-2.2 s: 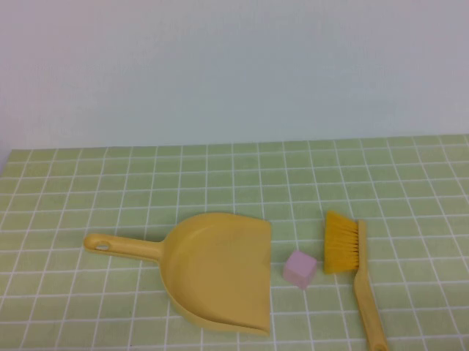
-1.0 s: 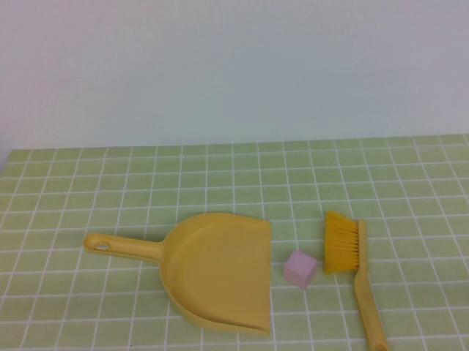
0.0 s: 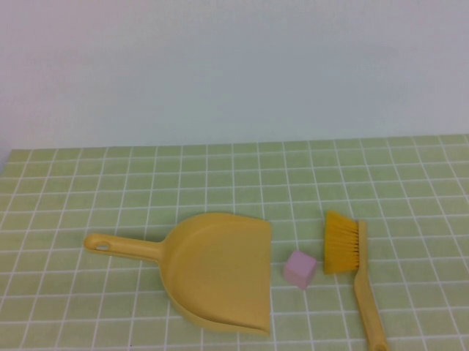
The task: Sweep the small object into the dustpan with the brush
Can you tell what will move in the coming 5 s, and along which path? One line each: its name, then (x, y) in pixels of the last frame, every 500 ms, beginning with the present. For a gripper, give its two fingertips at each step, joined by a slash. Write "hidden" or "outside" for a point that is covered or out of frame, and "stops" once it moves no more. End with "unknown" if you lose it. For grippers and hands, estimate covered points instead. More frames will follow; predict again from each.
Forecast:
yellow hand brush: (355, 269) (355, 269) (355, 269) (355, 269) (355, 269) (354, 270) (352, 271) (302, 250) (218, 212) (135, 231) (52, 265)
robot's left gripper: outside outside outside outside outside outside outside outside (35, 308)/(42, 282) (60, 298)/(77, 275) (54, 290)/(73, 266)
robot's right gripper: outside outside (398, 304)/(398, 304) (363, 301)/(366, 300) (366, 318)/(392, 309) (354, 324)/(383, 317) (367, 326)/(381, 321) (386, 270)/(399, 264) (283, 259)/(296, 249) (161, 329)/(176, 314) outside/(109, 336)

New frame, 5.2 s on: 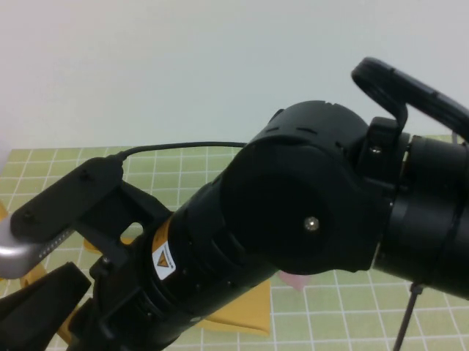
yellow hand brush: (18, 278) (21, 278) (28, 276) (48, 265) (124, 221) (137, 206) (135, 201) (138, 199) (202, 187) (297, 181) (342, 216)
robot's left gripper: (63, 293)/(80, 269) (75, 289)/(80, 283) (79, 290)/(84, 284) (106, 284)/(113, 279) (186, 260)/(188, 256) (190, 255)/(192, 252) (189, 247)/(191, 244) (189, 245)/(191, 243) (186, 246)/(197, 246) (95, 213)/(130, 224) (111, 207)/(140, 224)
robot's right gripper: outside/(93, 339) outside/(82, 343) outside outside/(155, 313) (275, 310)/(298, 285) (236, 322)/(246, 315) (188, 305)/(194, 298) (160, 344)/(164, 339) (184, 293)/(187, 292) (323, 271)/(328, 271) (377, 294)/(385, 290)

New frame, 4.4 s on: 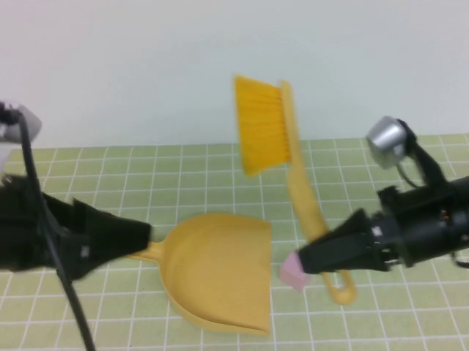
yellow hand brush: (286, 172) (341, 216) (344, 215) (345, 211) (354, 212) (360, 214) (360, 216) (359, 220) (359, 223) (360, 223) (380, 233)
yellow dustpan: (205, 268) (205, 268) (205, 268) (205, 268) (196, 265) (197, 269) (203, 272) stops
robot's left gripper: (112, 227)/(145, 235) (102, 212)/(132, 225) (137, 241)/(152, 271) (133, 234)/(143, 266) (130, 236)/(136, 268) (118, 215)/(124, 247) (131, 222)/(135, 252) (135, 208)/(140, 239) (143, 202)/(145, 245) (152, 211)/(150, 252) (143, 238)/(141, 256)
robot's right gripper: (302, 262)/(305, 262) (374, 297)/(382, 293) (378, 294)/(386, 290) (378, 290)/(385, 286) (388, 288)/(396, 284) (393, 286)/(402, 282) (395, 294)/(404, 289) (396, 298)/(405, 293) (396, 298)/(405, 293) (396, 297)/(405, 293) (395, 294)/(404, 290)

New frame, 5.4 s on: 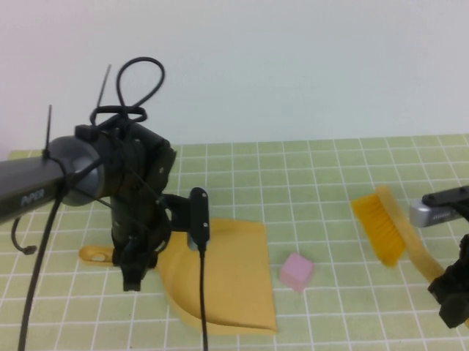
yellow hand brush: (407, 247) (347, 284) (311, 259) (305, 236) (328, 237) (332, 261) (336, 268) stops
yellow dustpan: (205, 273) (230, 271) (234, 268) stops
pink cube: (297, 272) (295, 269) (273, 270) (260, 271) stops
robot's left gripper: (138, 259)/(137, 273) (164, 253)/(164, 268) (169, 248)/(169, 265) (165, 239)/(164, 270) (151, 226)/(152, 242) (132, 201)/(133, 201) (79, 196)/(80, 196) (54, 275)/(54, 275) (8, 309)/(8, 309) outside outside
robot's right gripper: (449, 321)/(461, 317) outside (340, 335)/(351, 330) (342, 287)/(352, 285) (345, 303)/(356, 303) (347, 327)/(358, 327) (363, 338)/(384, 334) (397, 250)/(406, 247) outside outside outside

